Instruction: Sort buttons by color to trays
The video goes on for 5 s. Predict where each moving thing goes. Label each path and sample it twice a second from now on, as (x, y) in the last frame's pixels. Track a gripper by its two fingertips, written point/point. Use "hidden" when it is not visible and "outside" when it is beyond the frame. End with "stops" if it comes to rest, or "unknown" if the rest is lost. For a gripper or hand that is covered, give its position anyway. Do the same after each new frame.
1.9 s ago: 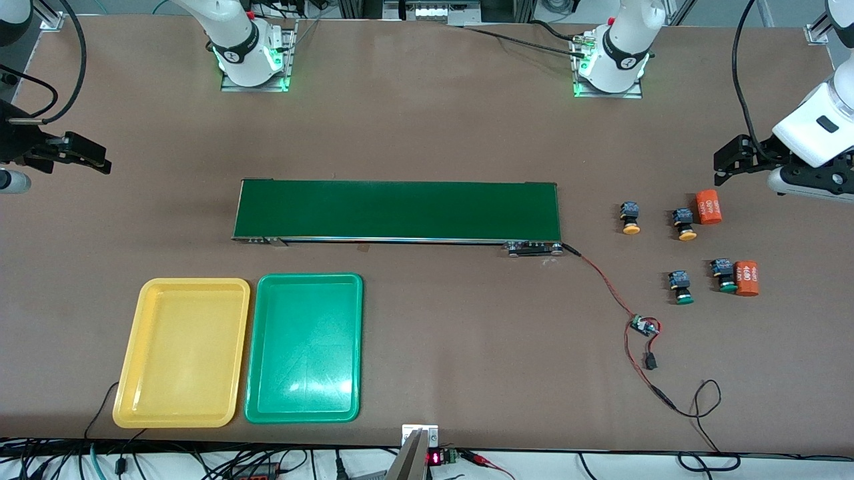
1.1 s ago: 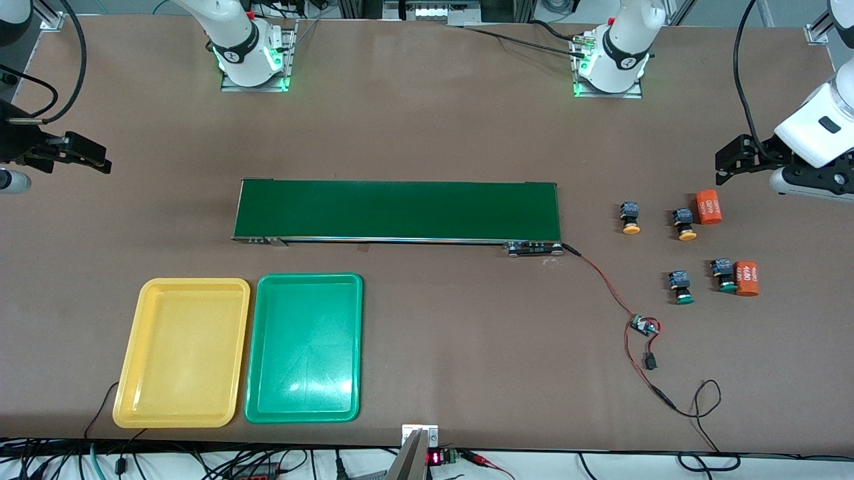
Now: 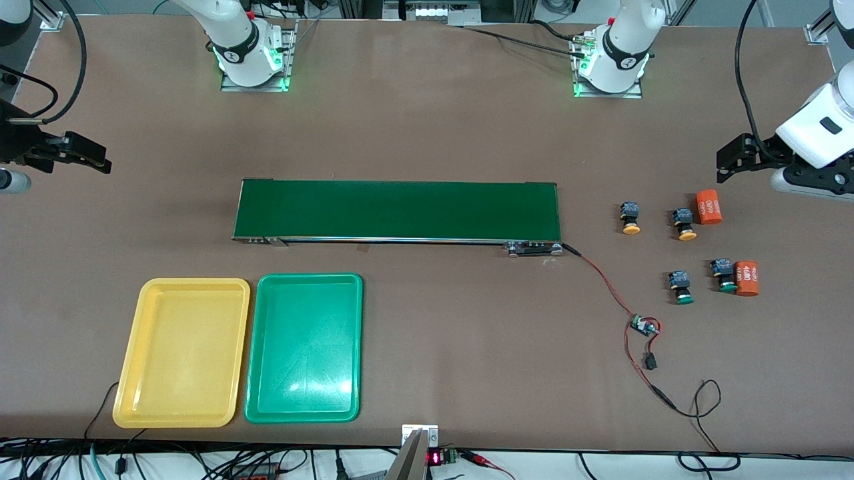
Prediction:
orange cylinder: (747, 277) (747, 277) (747, 277) (747, 277) (747, 277) (748, 278) (750, 280) (751, 281) (739, 272) (658, 246) (561, 227)
robot's left gripper: (720, 179)/(777, 187) (734, 183)/(791, 189) (742, 200)/(792, 202) (756, 233)/(799, 237) (755, 268)/(794, 278) (741, 270)/(773, 278) (739, 270)/(763, 276) (743, 272)/(762, 277) (737, 255)/(757, 263) (664, 231)/(678, 247) (565, 210)/(569, 230)

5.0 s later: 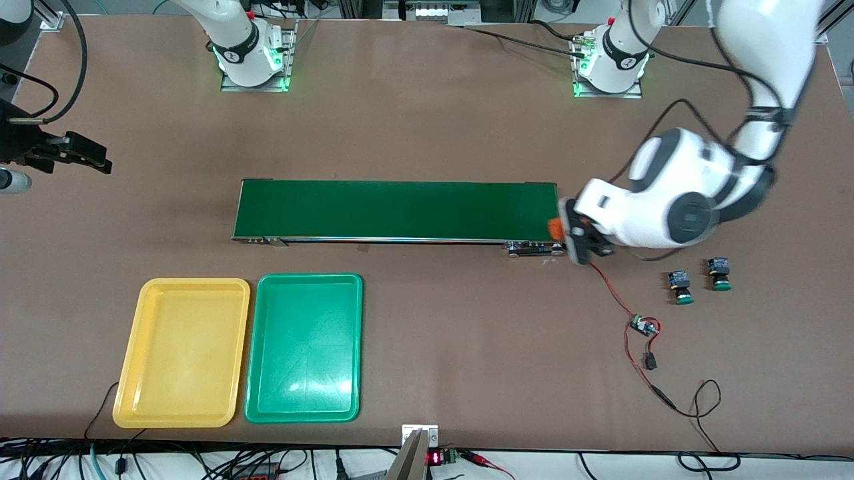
orange cylinder: (563, 228) (537, 217) (519, 211) (512, 211) (503, 208) (495, 207) (487, 207) (479, 207) (470, 207) (462, 207) (454, 207)
green push button: (681, 287) (681, 287) (681, 287) (681, 287) (681, 287) (681, 287) (681, 287) (681, 287) (664, 277) (624, 255) (584, 232)
robot's left gripper: (572, 212)/(576, 232) (532, 198)/(532, 217) (530, 198)/(529, 223) (556, 177)/(574, 213) (604, 214)/(647, 230) (676, 254)/(719, 259) (678, 282)/(715, 282) (671, 287)/(704, 288) (669, 286)/(685, 286) (647, 266)/(664, 268) (589, 235)/(606, 237)

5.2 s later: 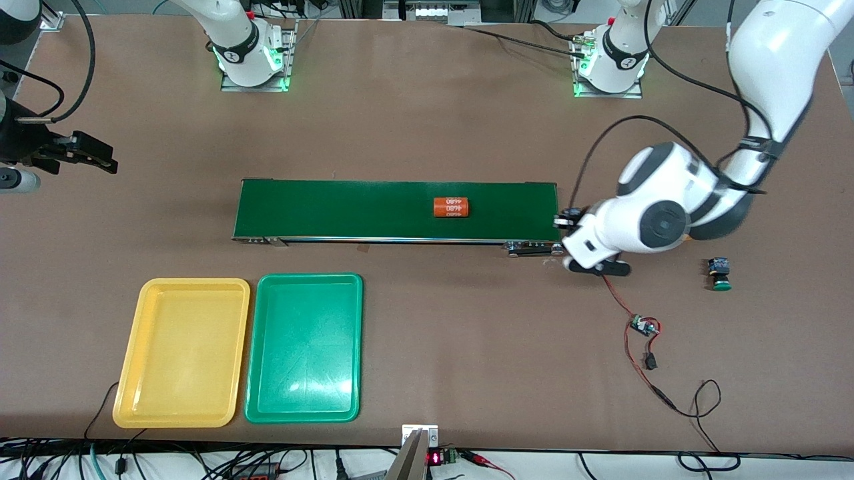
orange cylinder: (451, 207) (442, 207) (434, 207) (427, 207) (419, 207) (412, 207) (404, 207) (397, 207) (389, 207) (381, 207) (373, 206)
green push button: (570, 224) (520, 209) (508, 206) (504, 208) (497, 208) (489, 208) (481, 208) (473, 208) (466, 208) (459, 208) (451, 208)
green push button: (719, 273) (719, 273) (719, 273) (719, 273) hidden (719, 273) (718, 273) (717, 272) (706, 266) (660, 249) (605, 234)
robot's left gripper: (563, 224)/(579, 226) (502, 202)/(517, 203) (501, 204)/(526, 206) (534, 210)/(573, 210) (648, 249)/(690, 244) (690, 260)/(731, 259) (700, 269)/(739, 270) (697, 266)/(731, 268) (698, 264)/(715, 265) (651, 241)/(667, 246) (572, 221)/(588, 226)

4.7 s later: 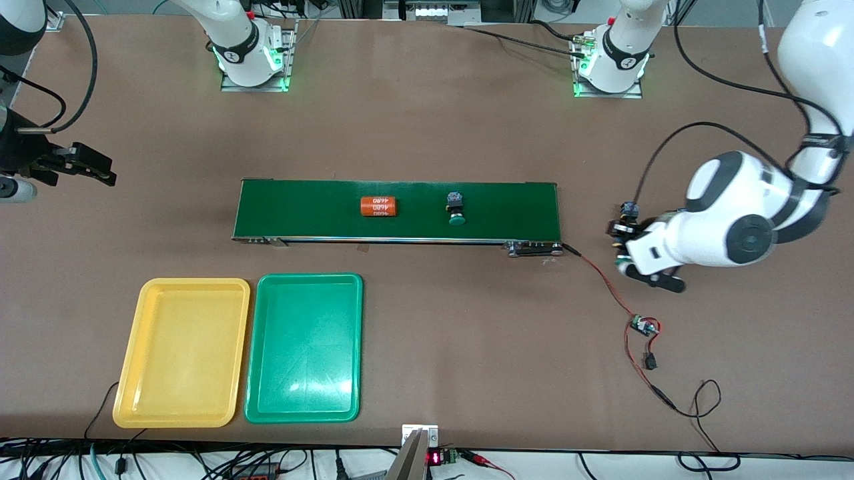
orange cylinder: (378, 207) (369, 206) (361, 206) (353, 205) (345, 205) (337, 205) (329, 205) (322, 205) (314, 205) (306, 205) (298, 205)
green push button: (455, 208) (447, 208) (438, 208) (430, 208) (423, 208) (415, 208) (406, 207) (398, 207) (391, 207) (383, 207) (375, 207)
green push button: (626, 239) (585, 230) (545, 221) (504, 213) (494, 211) (485, 211) (478, 211) (470, 211) (462, 211) (454, 211) (446, 211)
yellow push button: (630, 217) (630, 217) (630, 217) (630, 217) (630, 217) (630, 217) (630, 217) (630, 217) (604, 221) (551, 215) (520, 209)
robot's left gripper: (610, 232)/(626, 237) (530, 210)/(546, 213) (499, 200)/(515, 202) (521, 208)/(559, 209) (617, 228)/(657, 222) (624, 220)/(659, 220) (614, 217)/(645, 218) (621, 215)/(636, 216) (601, 216)/(618, 218) (543, 207)/(559, 211) (513, 201)/(528, 204)
robot's right gripper: (58, 181)/(112, 181) (62, 186)/(115, 187) (61, 192)/(113, 194) (65, 202)/(117, 203) (64, 207)/(117, 208) (70, 213)/(122, 213) (98, 221)/(148, 221) (223, 216)/(268, 218) (342, 216)/(382, 214) (355, 213)/(394, 211) (348, 210)/(386, 209)

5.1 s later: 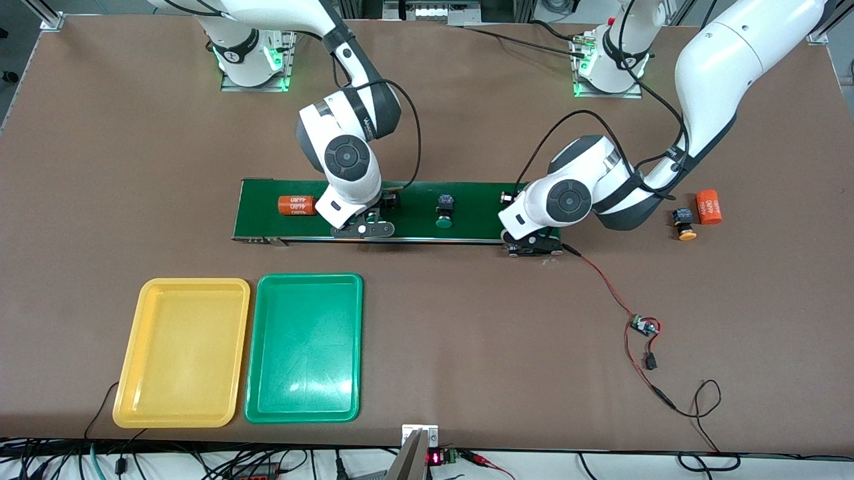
orange cylinder: (296, 205) (288, 204) (279, 204) (270, 204) hidden hidden hidden hidden (226, 207) (213, 233) (209, 233)
green push button: (374, 207) hidden hidden hidden (283, 304) (284, 308) (286, 312) stops
green push button: (444, 211) (435, 211) (427, 211) (419, 211) (410, 209) (403, 209) (395, 209) (387, 209) (378, 209) (372, 209) (364, 209)
yellow push button: (515, 208) (517, 211) (511, 212) (502, 212) (494, 211) (486, 211) (478, 211) (470, 211) (462, 211) (454, 211) (446, 211)
orange cylinder: (709, 207) hidden (709, 207) (709, 207) (709, 207) (712, 212) (715, 217) (705, 223) hidden (564, 218) (532, 215)
robot's left gripper: (512, 201)/(529, 204) (545, 212)/(583, 212) (631, 234)/(672, 231) (697, 223)/(736, 221) (706, 207)/(739, 208) (699, 202)/(721, 204) (707, 207)/(723, 210) (704, 209)/(722, 218) (619, 205)/(631, 221) (567, 204)/(572, 223) (539, 204)/(543, 223)
robot's right gripper: (348, 210)/(385, 209) (345, 204)/(381, 203) (342, 207)/(359, 207) (326, 233)/(344, 234) (284, 292)/(301, 295) (280, 312)/(297, 314) (269, 313)/(298, 317) (274, 291)/(313, 296) (315, 243)/(354, 245) (356, 213)/(393, 216) (349, 209)/(385, 213)

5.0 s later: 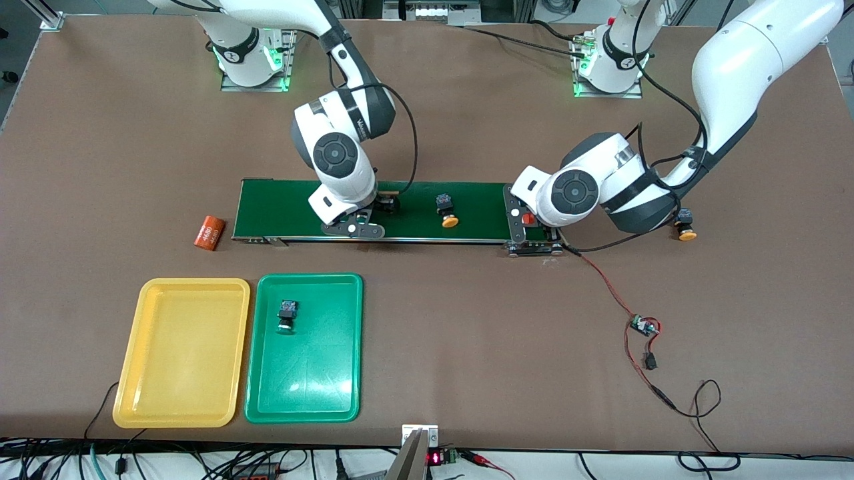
green push button: (364, 209) (357, 210) (349, 210) (336, 237) (321, 276) (317, 304) (324, 317) stops
yellow push button: (447, 211) (439, 211) (431, 211) (423, 211) (416, 211) (409, 211) (400, 210) (392, 209) (384, 209) (376, 209) (368, 209)
orange cylinder: (532, 216) (522, 209) (511, 201) (503, 201) (498, 205) (491, 206) (482, 206) (475, 207) (467, 207) (458, 207) (450, 207)
yellow push button: (685, 224) hidden hidden hidden hidden (685, 224) (685, 224) (685, 224) (684, 224) (686, 226) (646, 224)
robot's left gripper: (540, 204)/(544, 223) (534, 197)/(539, 226) (585, 200)/(604, 235) (665, 220)/(707, 240) (700, 236)/(747, 248) (704, 242)/(750, 250) (721, 243)/(762, 246) (678, 222)/(713, 223) (669, 217)/(694, 217) (675, 220)/(690, 220) (646, 215)/(662, 216)
robot's right gripper: (350, 209)/(386, 213) (338, 204)/(373, 209) (346, 202)/(361, 205) (335, 223)/(351, 227) (318, 270)/(334, 273) (305, 306)/(320, 308) (315, 312)/(335, 313) (303, 305)/(340, 307) (314, 252)/(352, 255) (329, 203)/(367, 202) (340, 194)/(376, 192)

